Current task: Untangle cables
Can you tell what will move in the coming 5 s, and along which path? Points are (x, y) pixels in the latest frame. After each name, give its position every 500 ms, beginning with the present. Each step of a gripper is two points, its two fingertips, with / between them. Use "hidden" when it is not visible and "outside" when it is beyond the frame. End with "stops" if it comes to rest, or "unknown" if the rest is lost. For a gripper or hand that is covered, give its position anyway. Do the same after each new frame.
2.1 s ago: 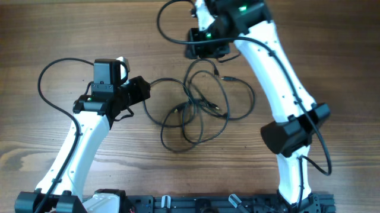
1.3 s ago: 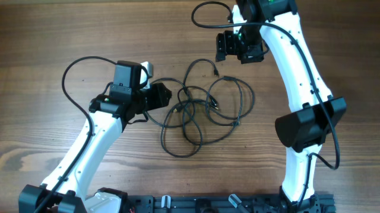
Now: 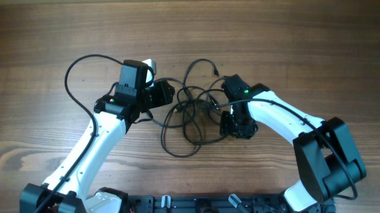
black USB cable: (211, 111) (209, 110) (206, 87) (208, 44) (213, 42) (213, 42) (214, 42) (215, 42) (216, 38) (245, 34) (330, 38)
robot's left gripper: (161, 93)/(173, 90) (160, 93)/(173, 90) (159, 93)/(173, 90) (165, 88)/(181, 87) (178, 82)/(194, 89) (188, 75)/(188, 75) (173, 84)/(189, 86) (196, 69)/(207, 79) (200, 61)/(210, 70) (190, 67)/(201, 73) (163, 73)/(185, 78)
robot's right gripper: (223, 134)/(237, 137) (232, 132)/(238, 133) (229, 90)/(229, 90) (235, 24)/(235, 24) (234, 30)/(234, 30) (235, 34)/(236, 34) (236, 35)/(236, 35) (237, 38)/(237, 38) (237, 39)/(238, 39) (251, 22)/(252, 22) (366, 18)/(366, 19)

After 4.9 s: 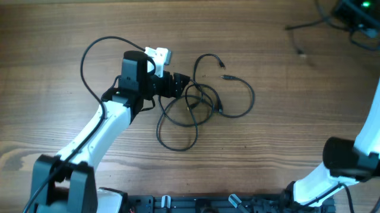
black USB cable: (324, 27) (347, 68) (353, 78) (354, 74) stops
long black cable: (190, 105) (190, 105) (190, 105) (190, 105) (190, 105) (190, 105) (190, 105) (189, 104) (185, 101) (196, 91) (218, 76)
black cable: (205, 101) (205, 101) (205, 101) (205, 101) (205, 101) (205, 101) (205, 101) (205, 101) (205, 101) (209, 103) (217, 107)
robot's left gripper: (170, 74)/(188, 79) (155, 84)/(180, 89) (140, 84)/(166, 81) (104, 102)/(127, 84) (102, 105)/(124, 87) (101, 105)/(123, 87) (101, 105)/(123, 87) (93, 106)/(114, 87) (93, 107)/(114, 87) (93, 107)/(114, 88) (101, 104)/(123, 88)
robot's right gripper: (344, 8)/(344, 9) (370, 48)/(379, 57) (308, 27)/(327, 39) (209, 67)/(230, 67) (182, 107)/(199, 105) (189, 84)/(189, 84) (197, 69)/(208, 68) (182, 106)/(198, 102) (187, 120)/(188, 120) (208, 47)/(209, 47) outside

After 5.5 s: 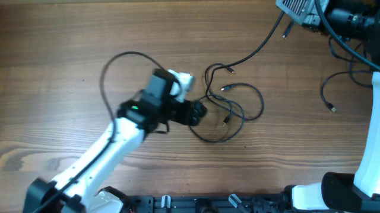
long black cable: (240, 62) (240, 62) (242, 61) (243, 58) (241, 60) (239, 63) (237, 65) (267, 64) (254, 65) (201, 77) (192, 71)
black cable: (226, 111) (226, 111) (224, 110) (221, 106) (192, 104) (164, 102) (135, 99) (134, 102) stops
robot's left gripper: (184, 103)/(204, 109) (217, 116)/(232, 131) (224, 123)/(236, 138) (227, 132)/(227, 132) (187, 112)/(187, 112) (135, 72)/(135, 72) (125, 84)/(125, 84) (122, 90)/(122, 90) stops
robot's right gripper: (277, 3)/(277, 3) (276, 6)/(276, 6) (275, 9)/(276, 9) (283, 6)/(283, 6) (350, 7)/(350, 7) (335, 39)/(335, 40) (337, 10)/(337, 10) outside (325, 2)/(326, 2) (227, 49)/(243, 50) (206, 49)/(224, 48)

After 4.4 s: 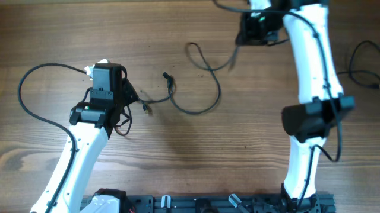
long black cable: (203, 78) (194, 72) (188, 69) (184, 68) (269, 38) (344, 60) (355, 95) (354, 105) (353, 109) stops
black cable: (134, 103) (134, 103) (134, 103) (134, 103) (134, 103) (135, 102) (137, 102) (139, 103) (137, 108) (134, 114) (134, 114)
robot's left gripper: (122, 90)/(122, 90) (122, 90)/(122, 90) (122, 90)/(122, 90) (122, 90)/(122, 90) (122, 90)/(122, 90) (122, 90)/(122, 90) (163, 81)/(164, 81) (129, 95)/(156, 89) (95, 81)/(123, 67) (49, 121)/(64, 92) (28, 135)/(39, 104)
robot's right gripper: (236, 44)/(241, 44) (211, 48)/(230, 47) (201, 83)/(219, 84) (201, 94)/(209, 95) (242, 20)/(242, 20) (378, 27)/(378, 27) (326, 15)/(351, 32) (260, 22)/(287, 29) (235, 30)/(263, 30) (166, 78)/(188, 63) (135, 106)/(150, 89)

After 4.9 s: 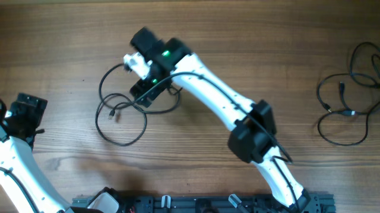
black cable: (134, 114) (134, 114) (134, 114) (216, 83) (298, 52) (362, 36) (358, 77) (357, 82) stops
robot's left gripper: (30, 134)/(41, 103) (29, 136)/(40, 105) (29, 136)/(40, 105) (32, 133)/(42, 102) (83, 105)/(103, 83) (139, 92)/(167, 85) stops
robot's right gripper: (138, 103)/(154, 85) (131, 114)/(140, 101) (139, 111)/(141, 107) (166, 79)/(166, 78) (339, 22)/(340, 22) outside (316, 23)/(344, 37) (276, 36)/(310, 43) (275, 36)/(310, 42) (284, 15)/(325, 8) (275, 83)/(314, 70)

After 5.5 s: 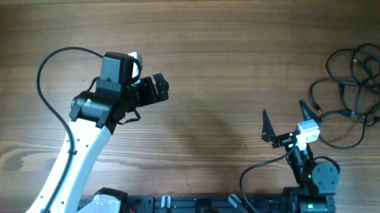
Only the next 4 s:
robot's left gripper: (139, 92)/(167, 85) (139, 92)/(167, 85) (139, 92)/(167, 85) (105, 83)/(135, 81) (104, 113)/(130, 110) stops

